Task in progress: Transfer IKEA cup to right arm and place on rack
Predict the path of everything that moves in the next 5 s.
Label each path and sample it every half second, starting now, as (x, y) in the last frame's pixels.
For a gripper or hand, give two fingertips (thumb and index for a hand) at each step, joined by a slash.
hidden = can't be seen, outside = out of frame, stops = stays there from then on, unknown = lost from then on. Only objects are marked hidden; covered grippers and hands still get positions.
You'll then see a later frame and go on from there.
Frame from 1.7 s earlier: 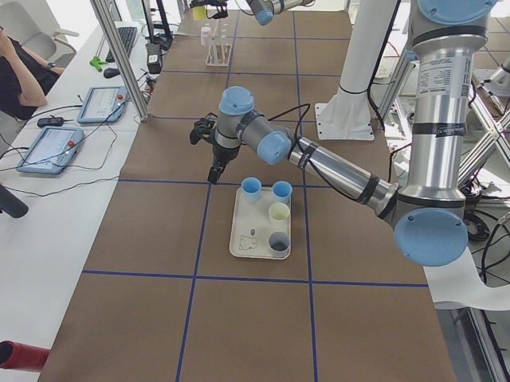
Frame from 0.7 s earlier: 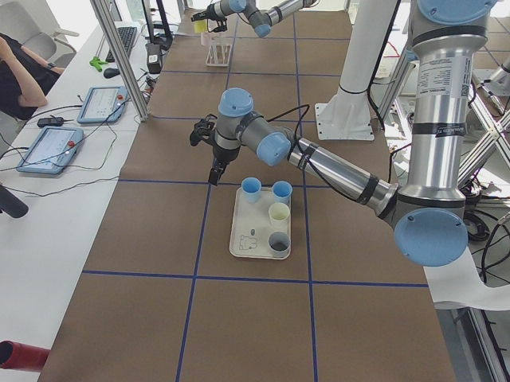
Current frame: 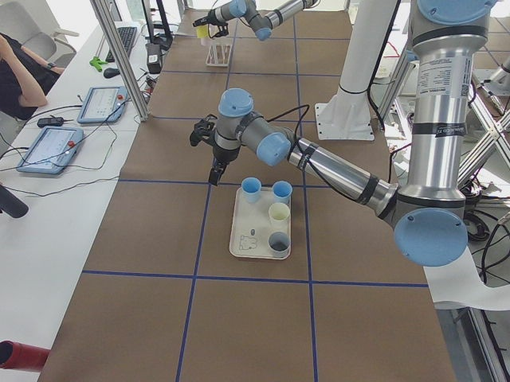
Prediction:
bright yellow cup: (202, 31) (203, 33) (204, 36) (205, 38) (205, 41) stops
hand (as seen in image) on the left: outside outside outside outside outside (1, 40)/(1, 34) (9, 42)/(11, 35) (7, 44)/(8, 38) (2, 42)/(0, 36) (2, 39)/(0, 32) (2, 38)/(0, 31)
robot's left gripper: (215, 184)/(226, 164) (215, 184)/(226, 164) (215, 184)/(226, 165) (215, 184)/(226, 165) (215, 184)/(226, 164) (215, 184)/(226, 165) (218, 188)/(227, 168) (231, 189)/(236, 168) (249, 196)/(250, 175) (250, 200)/(250, 181) (253, 200)/(253, 188)
robot's right gripper: (202, 23)/(195, 25) (204, 26)/(196, 28) (205, 28)/(197, 30) (205, 28)/(197, 31) (204, 28)/(196, 31) (202, 34)/(192, 33) (211, 48)/(199, 38) (226, 63)/(214, 51) (234, 71)/(225, 61) (238, 74)/(229, 66) (240, 76)/(230, 67)

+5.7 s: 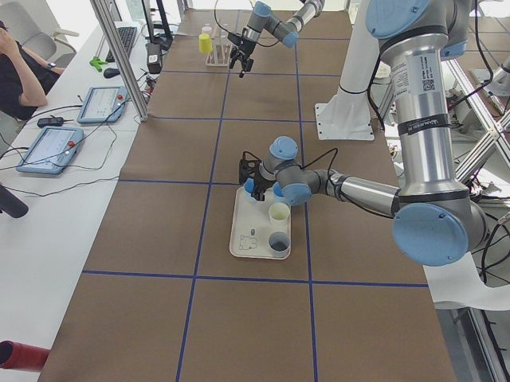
light blue cup: (251, 189) (244, 174) (239, 162) hidden hidden hidden hidden hidden hidden hidden hidden
robot's left gripper: (253, 195)/(253, 195) (248, 187)/(248, 186) (241, 157)/(241, 157) (239, 113)/(239, 112) (252, 87)/(252, 87) (253, 87)/(254, 86) (258, 86)/(258, 86) (261, 87)/(261, 87) stops
robot's right gripper: (241, 77)/(232, 69) (244, 81)/(234, 72) (250, 92)/(239, 85) (258, 95)/(243, 89) (261, 91)/(245, 85) (268, 89)/(251, 83) (270, 88)/(253, 83) stops

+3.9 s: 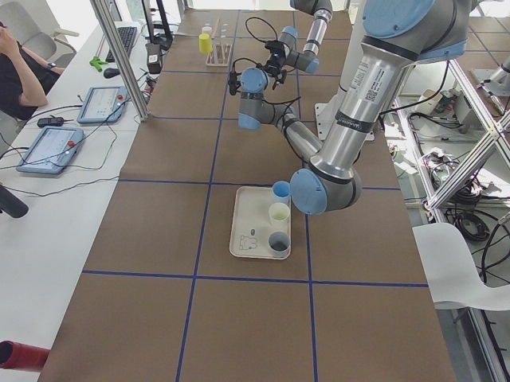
light blue cup: hidden hidden hidden (265, 80) (265, 80) (258, 73) (247, 62) (236, 51) (224, 35) (212, 17) (203, 6)
robot's left gripper: (259, 88)/(259, 87) (260, 89)/(260, 89) (260, 90)/(260, 89) (260, 90)/(260, 89) (260, 94)/(261, 82) (252, 103)/(252, 82) (239, 114)/(238, 93) (226, 127)/(230, 108) (213, 165)/(223, 146) (212, 178)/(224, 159) (212, 179)/(224, 159)
robot's right gripper: (272, 88)/(255, 83) (273, 88)/(256, 83) (272, 88)/(256, 83) (270, 88)/(258, 85) (270, 89)/(258, 85) (266, 88)/(255, 83) (251, 85)/(241, 79) (239, 77)/(229, 70) (226, 49)/(217, 42) (212, 14)/(203, 9) outside

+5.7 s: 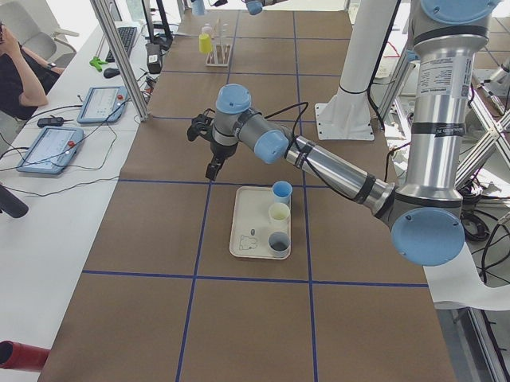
light blue cup: (198, 6) (201, 9) (203, 12) (204, 16) (206, 18) (206, 19) stops
robot's right gripper: outside outside/(194, 3) (203, 3)/(197, 6) (205, 6)/(199, 9) (206, 7)/(200, 11) (207, 8)/(200, 12) stops

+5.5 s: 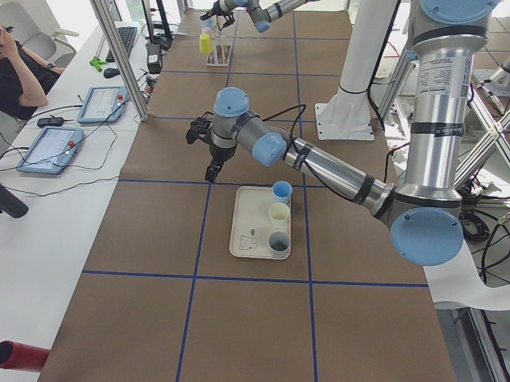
robot's left gripper: (212, 181)/(224, 161) (212, 181)/(224, 161) (212, 181)/(224, 162) (212, 181)/(224, 162) (212, 181)/(224, 162) (212, 181)/(224, 161) (212, 183)/(224, 164) (218, 196)/(230, 176) (233, 218)/(243, 197) (243, 250)/(251, 227) (256, 259)/(263, 236)
robot's right gripper: (208, 14)/(202, 18) (208, 16)/(202, 20) (208, 16)/(202, 20) (208, 15)/(201, 21) (207, 14)/(199, 20) (206, 7)/(197, 11) (216, 17)/(205, 10) (227, 30)/(215, 19) (236, 38)/(227, 29) (244, 46)/(235, 39) (249, 52)/(239, 45)

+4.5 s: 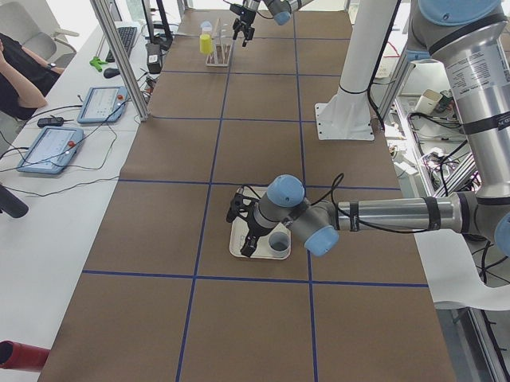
grey cup: (279, 244) (279, 244) (279, 244) (279, 244) (279, 244) (279, 244) (266, 228) (245, 202) (224, 176) hidden hidden
hand (as seen in image) on the left: outside outside outside outside outside (64, 53)/(71, 56) (59, 62)/(65, 68) (57, 65)/(63, 70) (55, 67)/(62, 73) stops
hand (as seen in image) on the right: outside outside (61, 71)/(68, 68) (60, 74)/(63, 73) (57, 78)/(57, 80) (54, 82)/(51, 88) (50, 84)/(45, 92) stops
robot's left gripper: (243, 250)/(251, 227) (256, 259)/(263, 236) (266, 259)/(272, 237) (270, 256)/(274, 242) (274, 253)/(276, 247) (275, 250)/(275, 250) (270, 239)/(271, 239) (251, 225)/(252, 225) (221, 180)/(221, 179) (224, 142)/(224, 142) (240, 107)/(240, 106)
robot's right gripper: (244, 46)/(235, 39) (249, 52)/(239, 45) (251, 56)/(241, 48) (251, 56)/(242, 49) (252, 57)/(242, 49) (252, 57)/(242, 49) (251, 58)/(241, 51) (250, 65)/(239, 58) (248, 72)/(235, 66) (251, 80)/(238, 74) (254, 91)/(239, 86)

